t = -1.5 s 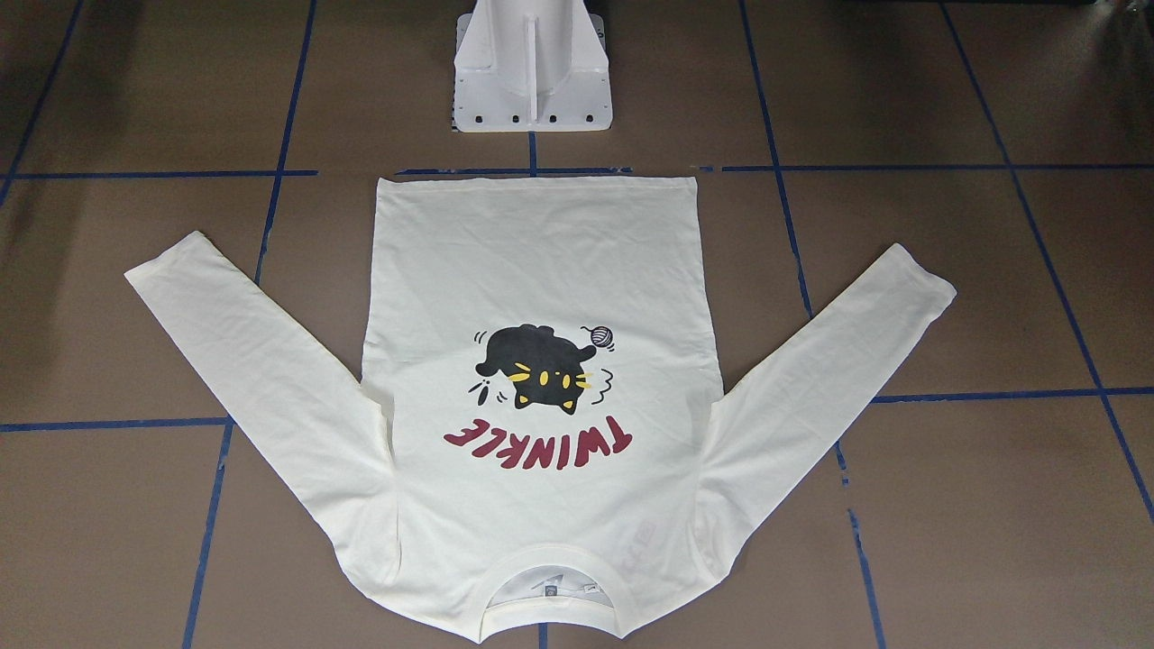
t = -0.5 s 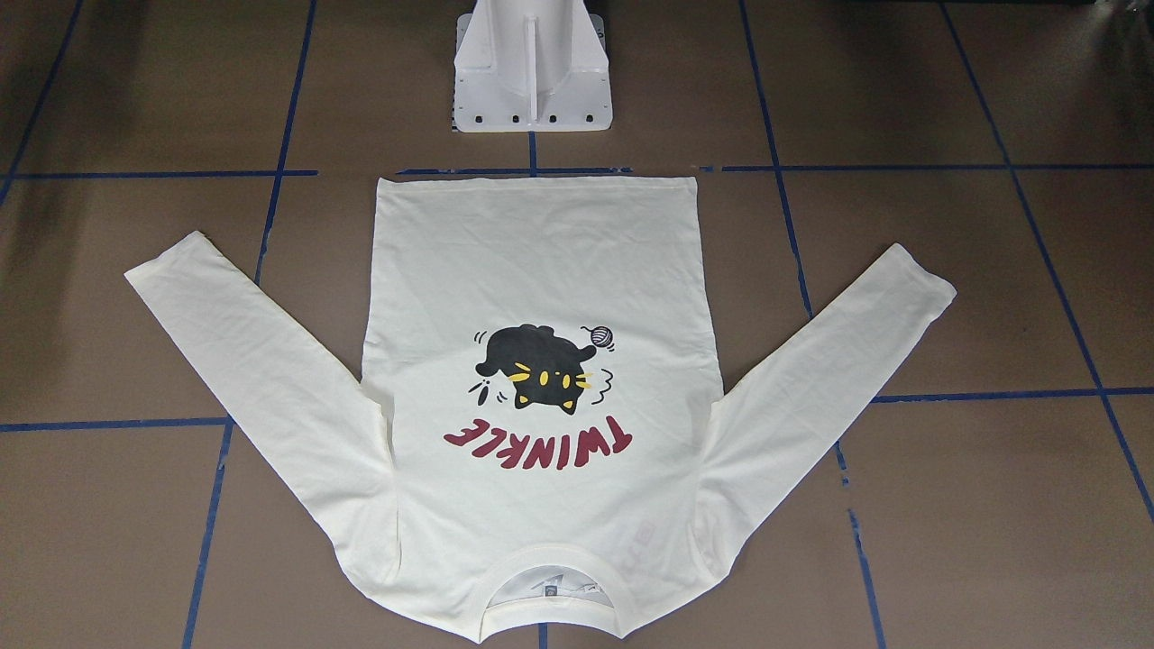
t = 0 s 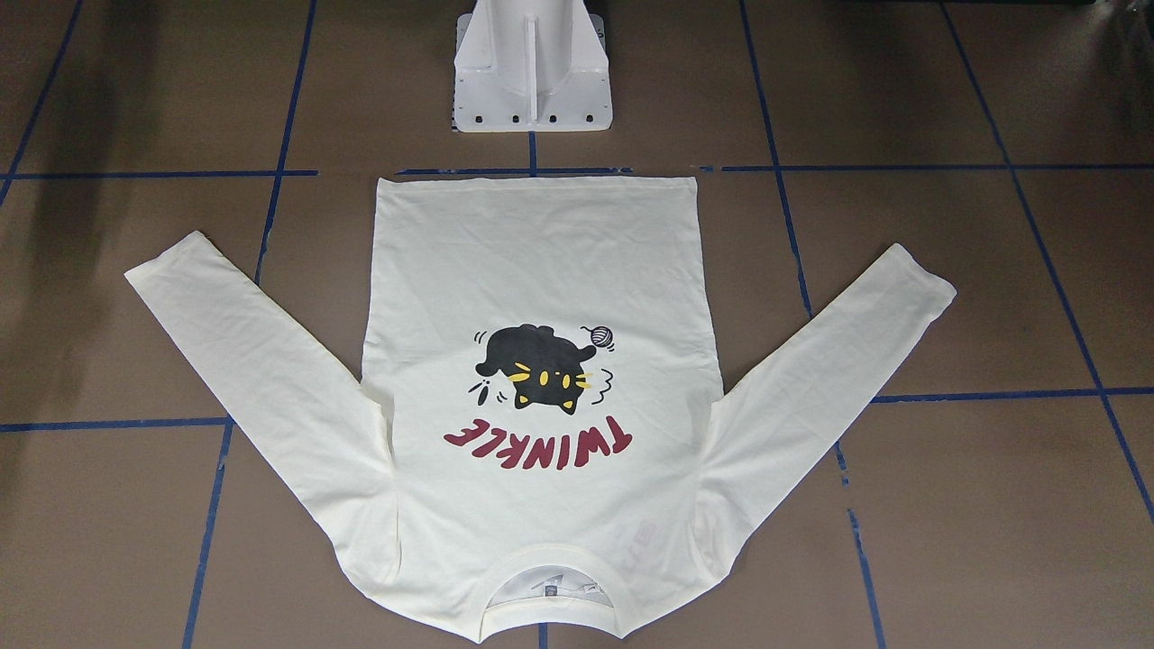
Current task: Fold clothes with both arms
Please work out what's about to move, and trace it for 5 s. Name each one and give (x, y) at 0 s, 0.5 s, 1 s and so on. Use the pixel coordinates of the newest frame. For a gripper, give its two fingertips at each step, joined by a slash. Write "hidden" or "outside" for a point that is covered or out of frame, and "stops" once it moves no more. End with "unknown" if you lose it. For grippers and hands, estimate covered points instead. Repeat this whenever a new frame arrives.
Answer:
cream long-sleeve shirt: (539, 402) (539, 402) (539, 402) (539, 402) (540, 402) (542, 402) (546, 403) (560, 408) (570, 410) (576, 406) (581, 404)
robot's left gripper: outside outside outside outside outside outside outside outside outside outside outside/(1099, 231)
robot's right gripper: outside (101, 280)/(41, 285) (154, 271)/(103, 273) (163, 271)/(118, 272) (148, 279)/(126, 280) (142, 276)/(142, 276) (181, 283)/(180, 283) (344, 339)/(344, 339) (658, 371)/(657, 371) (739, 342)/(733, 343) (755, 351)/(717, 355)

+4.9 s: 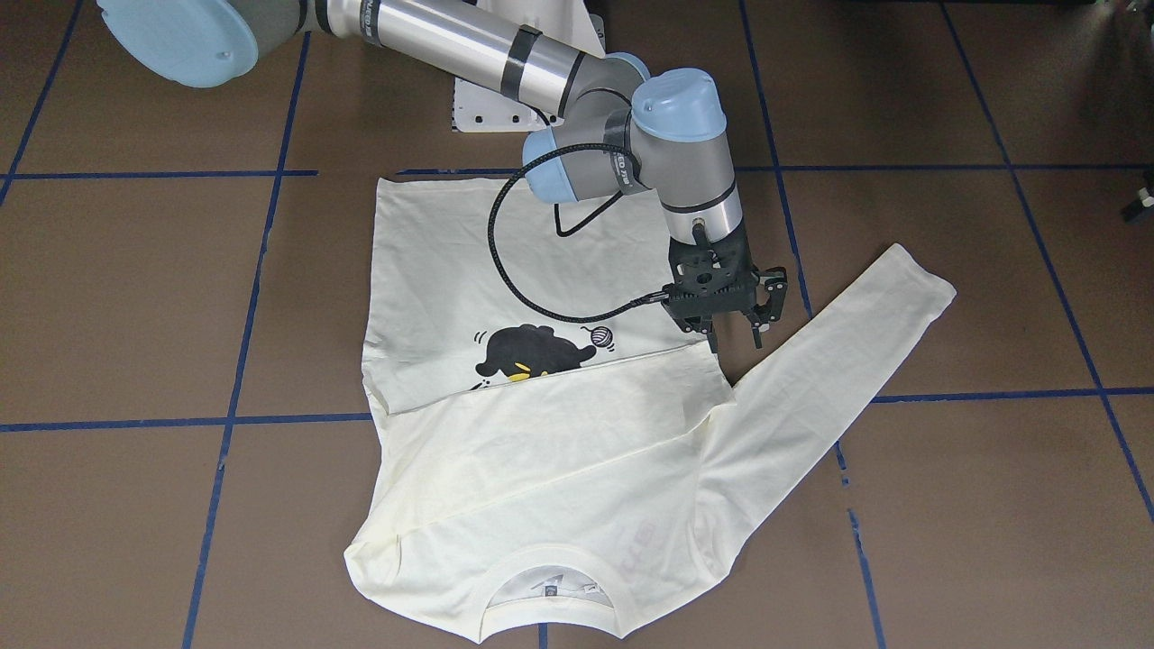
cream long-sleeve shirt: (581, 404) (581, 404) (581, 404) (581, 404) (581, 404) (579, 404) (567, 407) (554, 411) (546, 412) stops
robot's left gripper: outside/(1128, 222) (1046, 278)/(992, 272) (990, 293)/(944, 295) (977, 298)/(936, 300) (952, 293)/(916, 295) (918, 289)/(917, 289) (855, 285)/(854, 285) (618, 328)/(617, 328) (412, 383)/(411, 383) (366, 382)/(352, 382) (411, 349)/(355, 348)
robot's right gripper: (757, 347)/(719, 351) (636, 387)/(566, 390) (397, 397)/(338, 392) (367, 387)/(309, 382) (375, 383)/(317, 379) (376, 382)/(317, 379) (351, 377)/(294, 374) (216, 343)/(164, 343) (140, 316)/(91, 321) (131, 303)/(82, 307) (204, 312)/(154, 311)

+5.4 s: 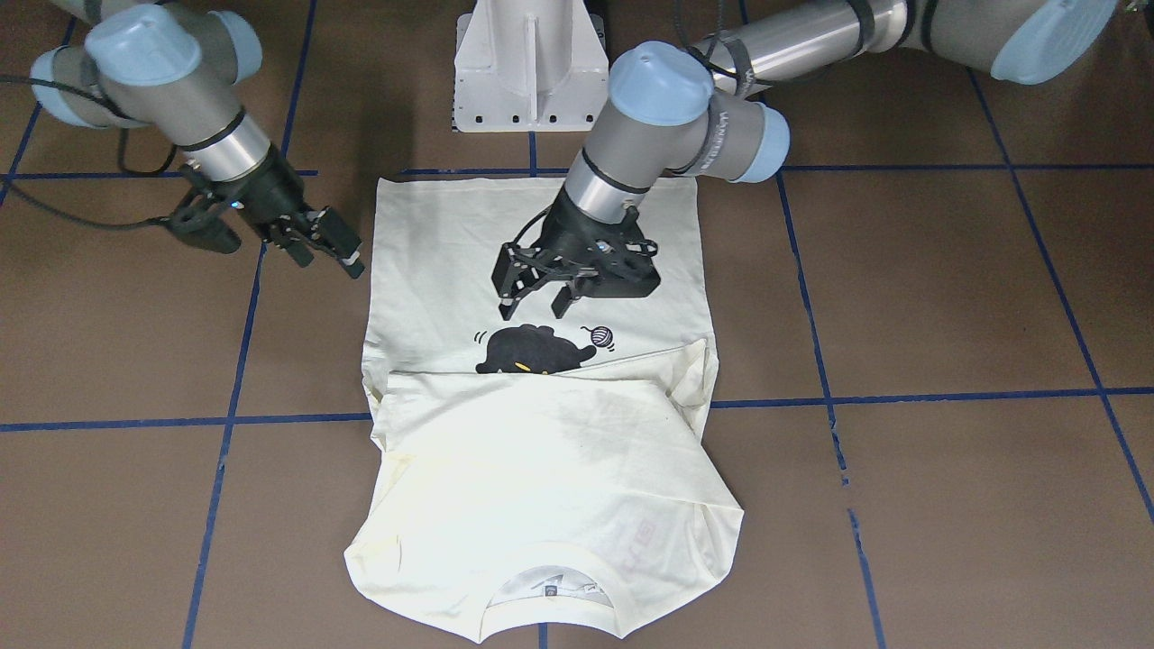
robot's left gripper: (545, 317)/(496, 318) (615, 316)/(568, 317) (619, 317)/(573, 318) (619, 317)/(572, 319) (625, 313)/(578, 315) (656, 226)/(613, 232) (703, 180)/(668, 190) (704, 172)/(674, 182) (705, 174)/(677, 183) (703, 179)/(684, 186) (697, 182)/(697, 182)
robot's right gripper: (354, 278)/(307, 269) (429, 202)/(386, 190) (417, 196)/(382, 184) (399, 199)/(371, 188) (385, 190)/(384, 189) (396, 168)/(395, 168) stops

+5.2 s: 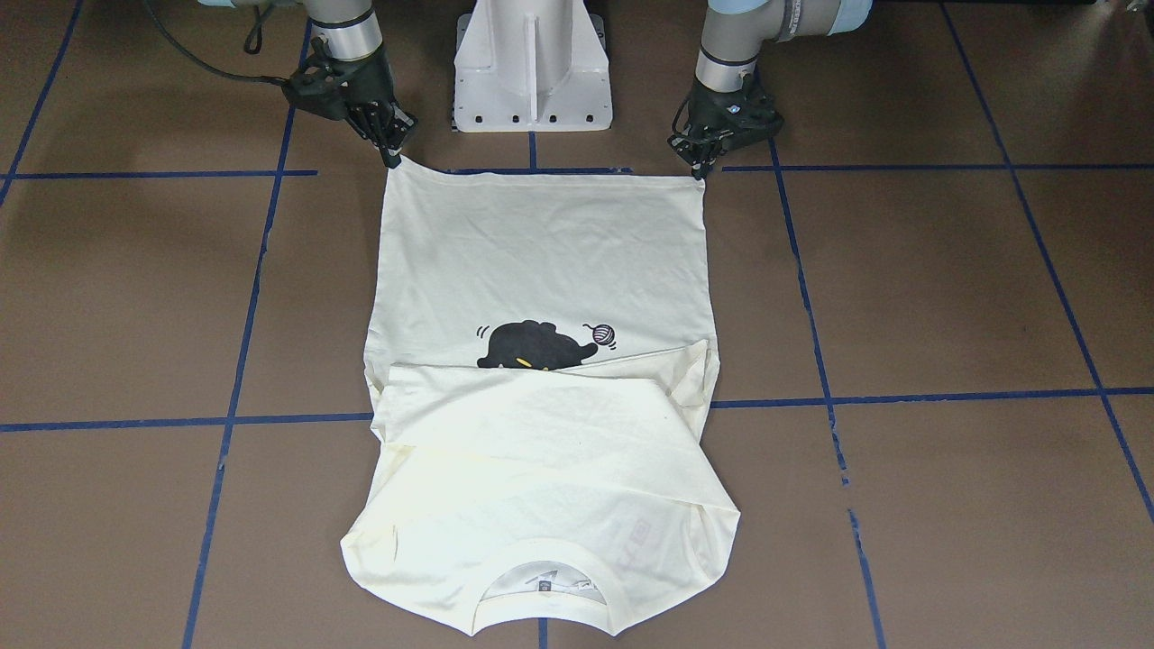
cream long-sleeve shirt: (541, 404) (536, 371) (531, 338) (531, 386) (533, 411) stops
robot's left gripper: (698, 179)/(697, 179) (690, 129)/(690, 129) (694, 92)/(694, 92) (705, 253)/(705, 253) (731, 385)/(731, 385) (730, 451)/(730, 451) (730, 462)/(727, 463) (736, 459)/(720, 464) (750, 446)/(735, 450) (758, 450)/(743, 455) (761, 452)/(746, 456)
robot's right gripper: (395, 168)/(394, 168) (381, 132)/(380, 131) (366, 127)/(365, 127) (377, 257)/(376, 257) (341, 404)/(340, 404) (344, 474)/(343, 474) (349, 490)/(345, 488) (367, 457)/(343, 448) (374, 353)/(348, 339) (376, 329)/(351, 314) (376, 323)/(351, 308)

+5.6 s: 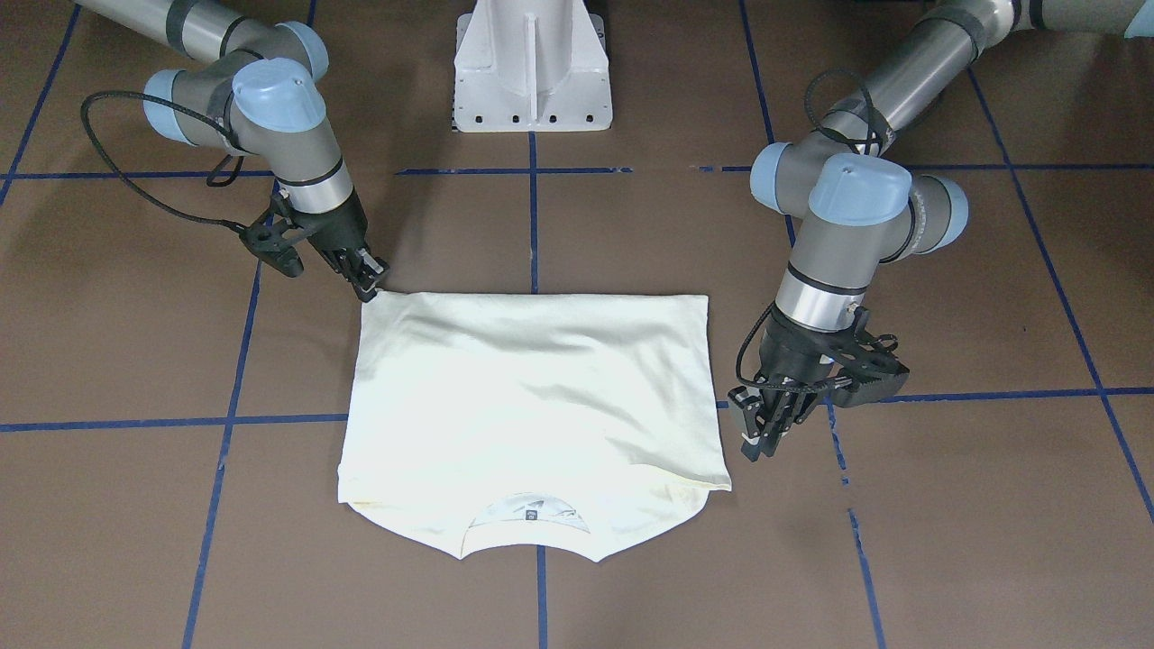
cream long-sleeve shirt: (532, 418) (473, 332) (435, 275) (430, 266) (425, 257) (425, 255) (427, 257) (449, 295) (477, 341) (482, 349) (488, 356)
robot's left gripper: (763, 455)/(749, 459) (753, 449)/(738, 453) (684, 381)/(671, 381) (631, 284)/(615, 286) (624, 244)/(602, 252) (613, 227)/(591, 237) (606, 248)/(605, 248) (615, 283)/(614, 283) (612, 438)/(610, 438) (607, 477)/(582, 484) (616, 440)/(589, 446)
robot's right gripper: (369, 301)/(369, 300) (353, 195)/(352, 195) (356, 81)/(354, 80) (373, 104)/(339, 93) (379, 177)/(337, 161) (379, 207)/(334, 193) (376, 210)/(332, 195) (383, 215)/(339, 200) (413, 216)/(367, 205) (431, 225)/(385, 215) (433, 243)/(386, 228)

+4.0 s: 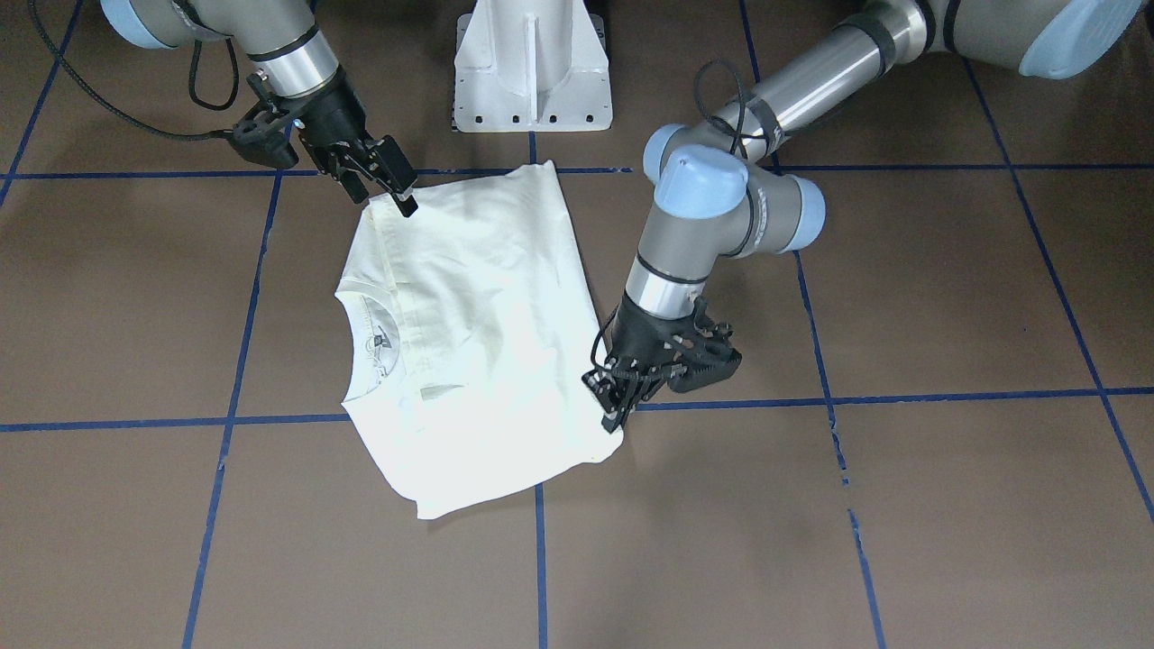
cream long-sleeve shirt: (476, 341) (482, 348) (488, 355) (490, 359) (490, 359) (490, 359) (488, 355) (484, 348) (479, 342) stops
robot's left gripper: (613, 423)/(610, 424) (608, 478)/(584, 485) (614, 444)/(586, 450) (622, 430)/(595, 435) (626, 430)/(598, 435) (626, 430)/(599, 435) (629, 423)/(602, 428) (616, 291)/(593, 296) (586, 195)/(565, 202) (585, 179)/(564, 187) (586, 180)/(568, 188)
robot's right gripper: (412, 216)/(366, 204) (428, 225)/(382, 214) (434, 242)/(387, 227) (418, 235)/(373, 216) (419, 228)/(382, 213) (408, 228)/(390, 219) (403, 221)/(401, 220) (398, 197)/(397, 196) stops

